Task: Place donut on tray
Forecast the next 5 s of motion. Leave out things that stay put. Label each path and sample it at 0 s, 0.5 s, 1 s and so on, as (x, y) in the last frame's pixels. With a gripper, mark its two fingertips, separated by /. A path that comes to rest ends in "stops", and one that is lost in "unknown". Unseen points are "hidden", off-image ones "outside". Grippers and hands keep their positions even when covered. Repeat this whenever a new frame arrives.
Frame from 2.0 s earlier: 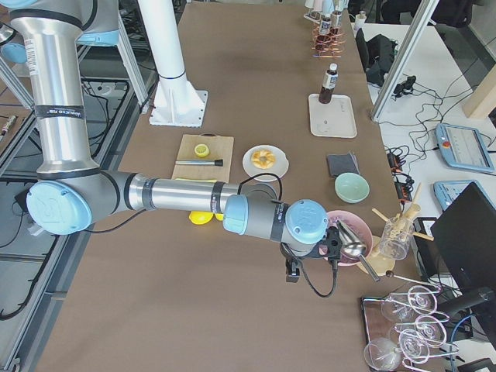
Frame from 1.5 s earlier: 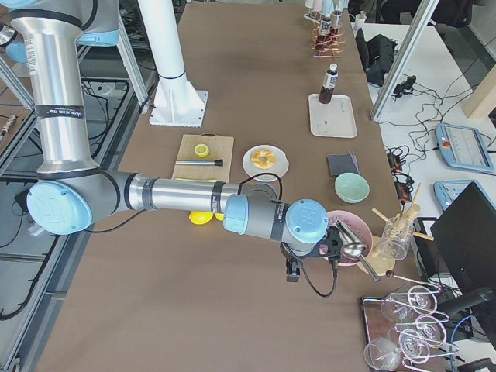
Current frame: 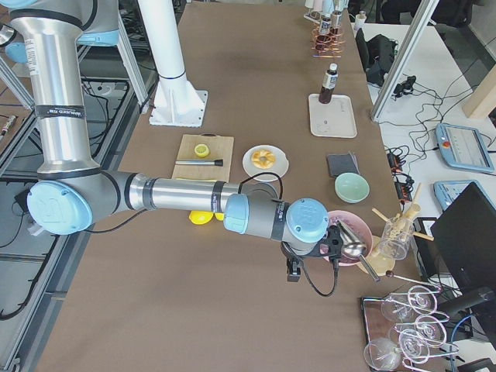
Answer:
black robot gripper: (293, 281)/(295, 268) (293, 281)/(295, 268) (293, 281)/(295, 269) (293, 281)/(295, 269) (293, 281)/(294, 268) (292, 279)/(293, 266) (290, 272)/(292, 259) (285, 237)/(287, 225) (280, 211)/(282, 199) (272, 210)/(275, 197) (265, 209)/(268, 196)

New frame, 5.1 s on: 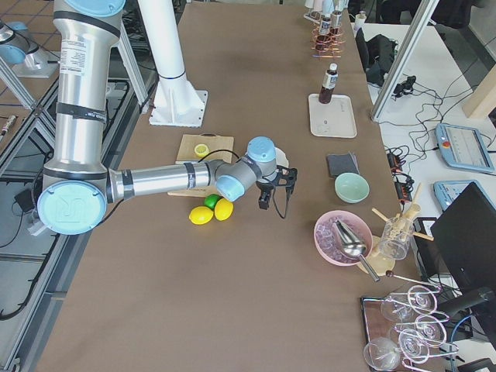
white plate: (266, 163) (266, 163) (266, 163) (266, 163) (266, 163) (266, 164) (272, 161) (289, 148) (307, 136) (323, 124) (332, 116)
golden donut: hidden hidden hidden hidden hidden hidden (271, 157) (288, 145) (306, 132) (322, 120) (332, 112)
black robot gripper: (263, 208)/(267, 195) (261, 198)/(264, 185) (258, 187)/(262, 175) (256, 187)/(260, 175) (256, 188)/(260, 177) (257, 187)/(260, 179) (263, 181)/(265, 174) (279, 168)/(281, 161) (295, 154)/(298, 148) (310, 141)/(313, 136) (318, 130)/(321, 125)

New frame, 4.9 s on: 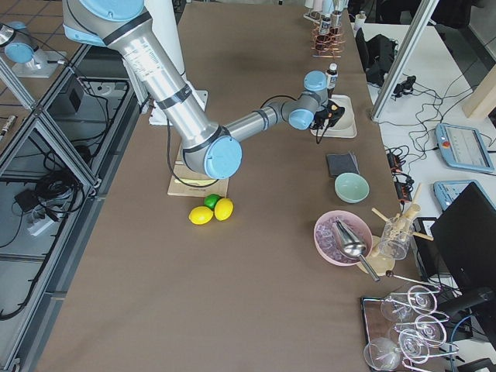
black robot gripper: (319, 130)/(321, 126) (316, 129)/(319, 123) (314, 127)/(318, 121) (314, 124)/(318, 117) (313, 120)/(318, 113) (308, 121)/(312, 112) (304, 138)/(308, 129) (305, 179)/(309, 168) (307, 219)/(310, 207) (299, 241)/(302, 228) (289, 255)/(292, 242)

